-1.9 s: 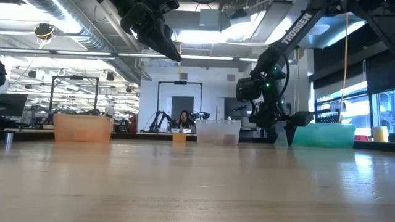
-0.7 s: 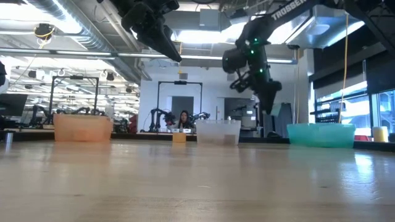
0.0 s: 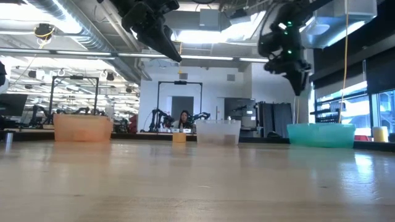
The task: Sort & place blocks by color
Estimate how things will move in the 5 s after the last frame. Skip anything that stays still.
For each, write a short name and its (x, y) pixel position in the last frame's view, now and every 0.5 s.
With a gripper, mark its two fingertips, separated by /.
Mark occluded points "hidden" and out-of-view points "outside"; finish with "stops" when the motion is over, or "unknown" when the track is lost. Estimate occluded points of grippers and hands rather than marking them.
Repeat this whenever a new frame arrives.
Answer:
green block: (304, 90) (319, 113) hidden hidden hidden hidden hidden hidden hidden hidden hidden
orange block: (179, 138) (179, 138) (179, 138) (179, 138) (179, 138) (179, 138) (179, 138) (180, 137) (183, 137) (186, 138) (189, 138)
robot's left gripper: (181, 60)/(177, 58) (185, 55)/(187, 55) (184, 56)/(187, 57) (173, 74)/(178, 75) (179, 112)/(185, 111) (177, 126)/(183, 126) (177, 126)/(183, 125) (178, 126)/(184, 126) (176, 140)/(182, 141) (182, 137)/(185, 139) (185, 138)/(187, 140)
robot's right gripper: (297, 95)/(300, 94) (313, 118)/(317, 117) (308, 124)/(315, 122) (290, 102)/(300, 102) (278, 68)/(286, 71) (276, 62)/(282, 66) stops

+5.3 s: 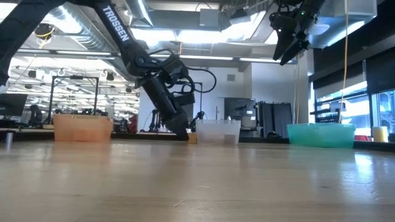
robot's left gripper: (186, 137)/(188, 140) (194, 127)/(193, 131) (187, 125)/(187, 129) (187, 124)/(187, 126) (190, 124)/(190, 126) (188, 125)/(188, 126) (189, 122)/(188, 125) (190, 125)/(189, 127) (191, 127)/(190, 129) (191, 135)/(190, 137) (190, 134)/(189, 137)
robot's right gripper: (274, 60)/(281, 65) (274, 60)/(281, 65) (274, 60)/(281, 65) (273, 46)/(272, 58) stops

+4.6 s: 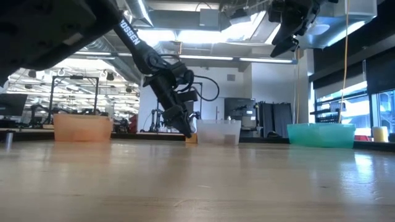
orange block: (191, 138) (191, 138) (191, 138) (193, 138) (185, 126) (177, 113) (135, 95) (98, 99) hidden hidden hidden
robot's left gripper: (191, 134)/(190, 136) (190, 134)/(190, 136) (192, 134)/(191, 136) (193, 143)/(192, 145) (185, 140)/(186, 141) (177, 117)/(178, 118) (136, 98)/(139, 100) (98, 102)/(102, 104) (93, 105)/(99, 109) (101, 103)/(104, 105) (117, 58)/(119, 55)
robot's right gripper: (272, 44)/(271, 56) (272, 44)/(271, 56) (272, 44)/(271, 56) (272, 44)/(271, 56) (272, 44)/(271, 56) (272, 45)/(271, 57) (272, 29)/(267, 45) (280, 13)/(269, 33) (278, 13)/(266, 33) (272, 12)/(261, 30) outside/(273, 16)

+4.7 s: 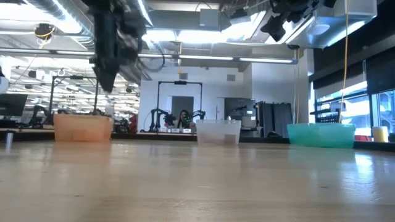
robot's left gripper: (106, 93)/(109, 95) (115, 30)/(115, 24) (86, 8)/(84, 0) (67, 12)/(63, 4) (77, 13)/(74, 5) (101, 33)/(99, 27) (111, 65)/(110, 62) (112, 70)/(111, 67) stops
robot's right gripper: (272, 11)/(261, 30) outside/(290, 4) outside/(324, 8) outside outside (321, 18)/(311, 26) (310, 55)/(301, 60) (315, 55)/(302, 60) (329, 47)/(309, 58) stops

